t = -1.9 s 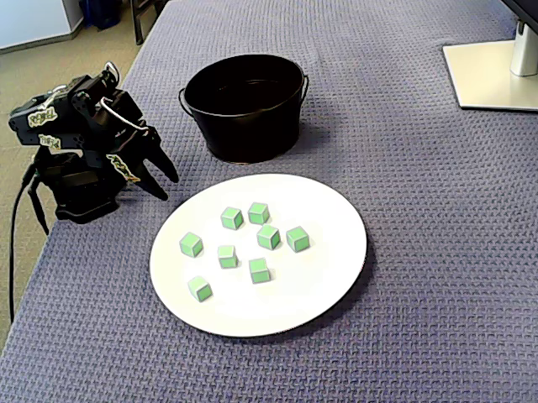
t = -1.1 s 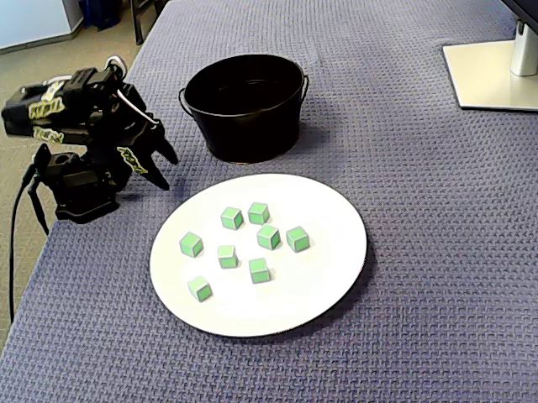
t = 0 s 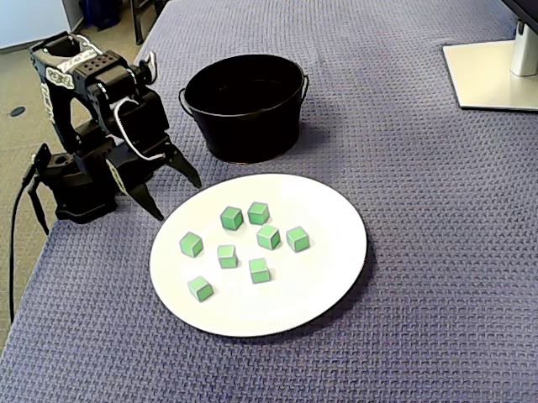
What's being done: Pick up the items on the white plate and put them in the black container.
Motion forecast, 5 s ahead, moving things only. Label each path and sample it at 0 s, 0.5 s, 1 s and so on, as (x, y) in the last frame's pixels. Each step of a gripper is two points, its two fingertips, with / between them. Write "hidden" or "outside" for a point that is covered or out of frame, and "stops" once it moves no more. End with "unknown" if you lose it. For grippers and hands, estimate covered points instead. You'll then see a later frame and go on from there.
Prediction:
green cube: (192, 245) (192, 245) (192, 245) (192, 246) (201, 223) (212, 188) (226, 147) (239, 106) hidden hidden hidden
gripper: (163, 224)/(192, 209) (173, 255)/(200, 238) (177, 262)/(196, 250) (186, 267)/(194, 262) (188, 265)/(191, 263) (231, 108)/(234, 105) outside (253, 82)/(253, 80) (252, 105)/(262, 82) (246, 68)/(257, 43) (231, 186)/(252, 162)

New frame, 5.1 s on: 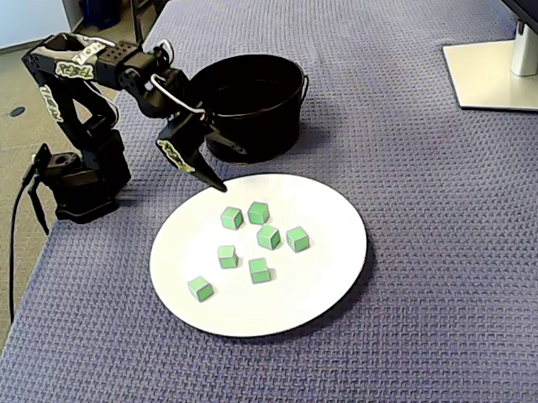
green cube: (232, 218) (232, 218) (232, 218) (230, 220) (240, 194) (251, 79) (224, 12) (241, 72) hidden hidden hidden
gripper: (230, 195)/(251, 171) (231, 226)/(254, 202) (229, 235)/(248, 215) (230, 239)/(237, 231) (244, 224)/(246, 222) (255, 70)/(256, 67) (223, 22)/(224, 19) (243, 90)/(245, 88) (232, 80)/(254, 58) (212, 60)/(243, 27) (223, 138)/(260, 121)

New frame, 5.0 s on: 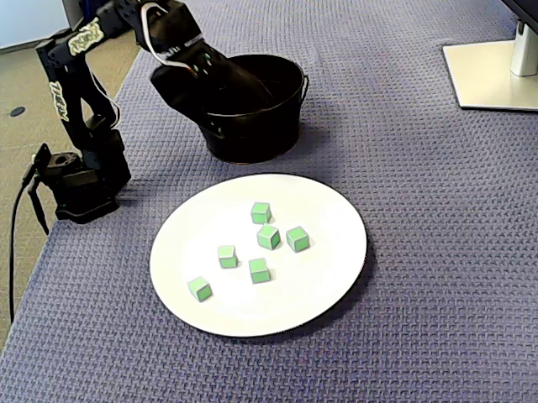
green cube: (261, 213) (261, 213) (261, 213) (260, 213) (256, 213) (254, 206) (243, 103) (240, 53) (247, 80) (254, 106) (252, 112)
gripper: (223, 138)/(260, 121) (240, 166)/(277, 163) (245, 196)/(282, 203) (237, 206)/(267, 216) (236, 211)/(251, 216) (239, 214)/(242, 215) (236, 132)/(239, 130) (225, 0)/outside (244, 83)/(245, 81) (245, 114)/(253, 106) (227, 59)/(254, 33)

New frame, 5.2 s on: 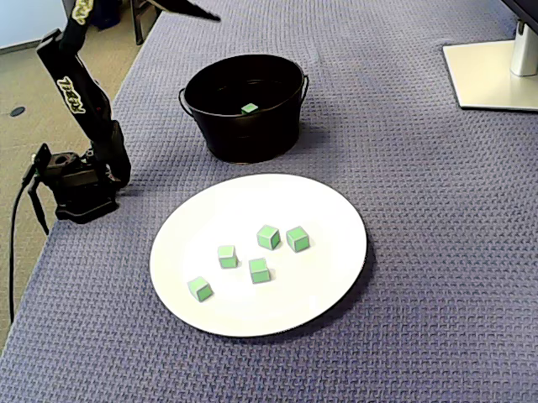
green cube: (227, 257) (227, 257) (227, 257) (227, 257) (227, 257) (227, 257) (226, 257) (217, 222) (192, 81) hidden hidden
gripper: (213, 28)/outside (186, 142)/(220, 131) (197, 234)/(231, 237) (201, 256)/(230, 260) (204, 255)/(223, 257) (208, 259)/(221, 260) (214, 261)/(225, 262) (208, 251)/(212, 251) (190, 40)/(192, 36) (230, 22)/(232, 20) (233, 102)/(235, 100)

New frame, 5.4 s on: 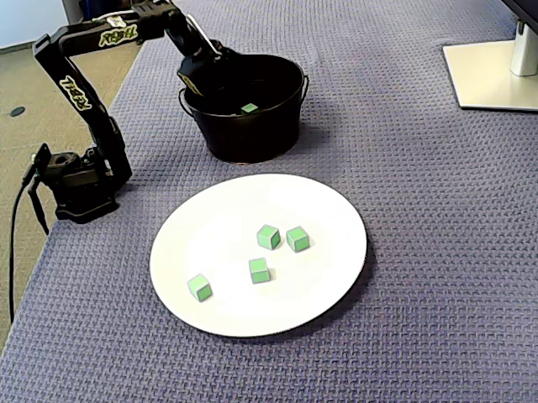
green cube: (200, 289) (200, 289) (200, 289) (200, 289) (200, 289) (200, 289) (200, 290) (193, 278) (176, 244) (211, 113) (231, 35)
gripper: (231, 109)/(255, 85) (200, 28)/outside (160, 151)/(207, 128) (168, 250)/(208, 227) (173, 298)/(212, 276) (183, 312)/(220, 290) (188, 320)/(211, 305) (185, 316)/(189, 314) (162, 265)/(165, 264) (223, 113)/(226, 111) (237, 42)/(239, 40)

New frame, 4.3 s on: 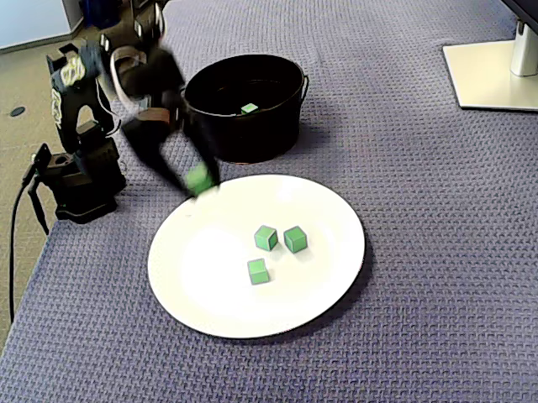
green cube: (199, 180) (228, 12) (236, 70) (250, 106) stops
green cube: (266, 238) (266, 238) (266, 238) (266, 238) (266, 238) (266, 238) (266, 238) (265, 240) (264, 243) (261, 247) (249, 153)
gripper: (193, 202)/(197, 201) (234, 30)/(236, 27) (241, 86)/(242, 84) (231, 87)/(253, 65) (217, 109)/(252, 81) (237, 210)/(267, 183) (250, 250)/(277, 224) (259, 259)/(286, 233) (261, 268)/(286, 243) (261, 269)/(263, 267) (253, 215)/(256, 212)

